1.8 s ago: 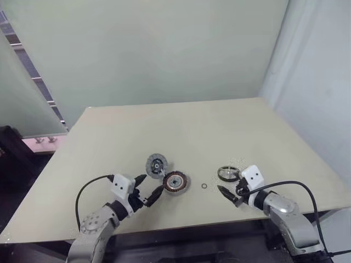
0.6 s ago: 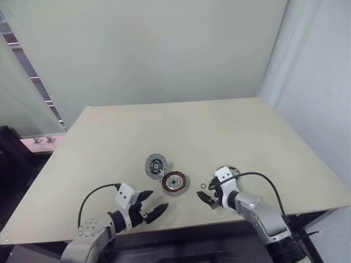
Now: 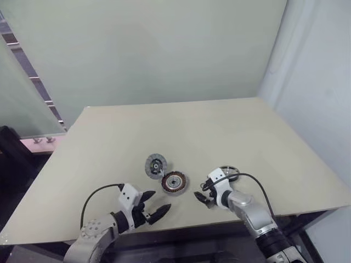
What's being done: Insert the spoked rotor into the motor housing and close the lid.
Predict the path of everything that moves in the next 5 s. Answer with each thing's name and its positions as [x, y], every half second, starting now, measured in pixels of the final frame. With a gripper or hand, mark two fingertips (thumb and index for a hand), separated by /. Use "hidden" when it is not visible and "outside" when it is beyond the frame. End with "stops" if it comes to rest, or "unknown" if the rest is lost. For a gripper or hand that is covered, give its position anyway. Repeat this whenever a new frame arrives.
small black ring washer: [203, 186] [203, 186] [196, 173] [178, 172] [172, 177] [173, 180] stops
left gripper: [156, 191]/[171, 204] [158, 190]/[173, 204] [152, 187]/[167, 200] [144, 185]/[160, 197] stops
right gripper: [194, 192]/[209, 180] [201, 188]/[203, 185] [194, 175]/[197, 172] [176, 173]/[179, 170] [169, 179]/[173, 175] [171, 181]/[174, 178] stops

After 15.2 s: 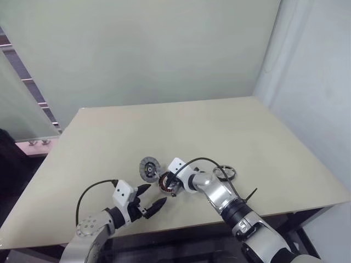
spoked metal rotor: [224, 173] [224, 173] [224, 173] [224, 173] [224, 173] [224, 173] [224, 173] [224, 173] [223, 173] [217, 169] [194, 168]
left gripper: [151, 184]/[167, 197] [151, 185]/[167, 198] [151, 185]/[167, 198] [151, 185]/[167, 197] [150, 184]/[166, 196] [149, 184]/[165, 197] [150, 184]/[166, 196] [152, 184]/[167, 196] [152, 183]/[168, 196] [151, 185]/[165, 196] [145, 187]/[160, 195]
right gripper: [166, 183]/[169, 180] [167, 183]/[170, 180] [167, 184]/[171, 180] [168, 183]/[173, 178] [169, 181]/[173, 177] [174, 174]/[180, 166] [211, 161]/[225, 152] [230, 166]/[235, 169] [224, 167]/[229, 172] [224, 167]/[227, 170] [201, 165]/[204, 168]
human hand: outside outside outside outside outside outside outside [4, 224]/[10, 212] [4, 223]/[5, 212] [1, 222]/[2, 208] outside

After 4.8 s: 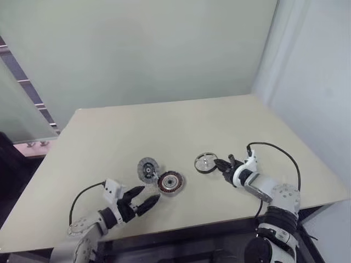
spoked metal rotor: [206, 163] [176, 176] [169, 180] stops
left gripper: [145, 186]/[160, 195] [144, 187]/[160, 197] [144, 188]/[160, 198] [146, 189]/[161, 200] [147, 190]/[162, 201] [148, 190]/[163, 201] [150, 190]/[165, 201] [147, 188]/[162, 199] [142, 187]/[158, 198] [136, 189]/[152, 201] [132, 189]/[147, 202]
right gripper: [214, 160]/[217, 164] [183, 172]/[185, 174] [175, 174]/[178, 177] [174, 174]/[176, 177] [172, 174]/[175, 176] [174, 172]/[178, 175] [175, 170]/[181, 173] [169, 170]/[175, 167] [168, 178]/[173, 175] [173, 192]/[177, 178] [173, 196]/[177, 176]

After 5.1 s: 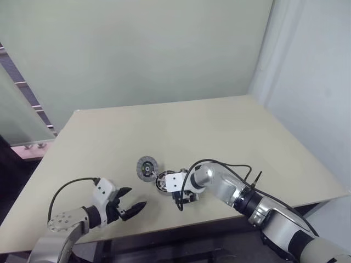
spoked metal rotor: [167, 182] [168, 182] [174, 179] [181, 190] stops
motor housing with copper coils: [168, 184] [168, 184] [174, 180] [182, 191] stops
round grey lid: [147, 169] [148, 169] [163, 158] [177, 166] [183, 168] [184, 168] [184, 168] [184, 168] [187, 170] [194, 173] [201, 176]
left gripper: [132, 188]/[146, 202] [133, 187]/[149, 201] [135, 185]/[150, 198] [139, 186]/[154, 199] [140, 190]/[156, 202] stops
right gripper: [173, 195]/[177, 175] [172, 193]/[175, 175] [175, 190]/[179, 173] [177, 199]/[186, 184] [174, 200]/[187, 187] [177, 205]/[189, 183] [192, 213]/[190, 182] [193, 211]/[189, 184] [188, 204]/[187, 187] [185, 203]/[187, 186] [181, 202]/[187, 185]

